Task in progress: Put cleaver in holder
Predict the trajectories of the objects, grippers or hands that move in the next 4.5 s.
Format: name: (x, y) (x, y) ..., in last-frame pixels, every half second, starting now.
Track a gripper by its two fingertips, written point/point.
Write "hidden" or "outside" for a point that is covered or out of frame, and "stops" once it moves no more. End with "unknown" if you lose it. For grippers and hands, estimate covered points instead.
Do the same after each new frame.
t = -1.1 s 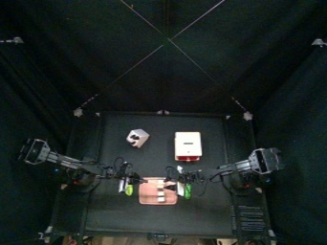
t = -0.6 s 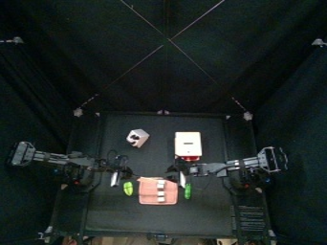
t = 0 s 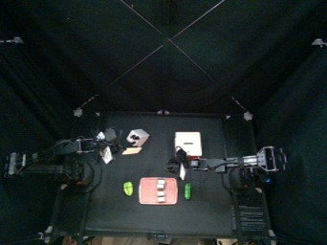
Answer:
wooden toy cleaver: (129, 151) (121, 136) (122, 137) (124, 137) (125, 138) (125, 138) (125, 137) (127, 137) (130, 136) (133, 136)
robot's left gripper: (123, 148)/(124, 152) (114, 135)/(116, 138) (115, 134)/(118, 138) (116, 136)/(119, 139) (118, 136)/(120, 140) (118, 136)/(120, 139) (119, 136)/(121, 139) (120, 134)/(123, 137) (124, 133)/(127, 136) (125, 130)/(130, 135)

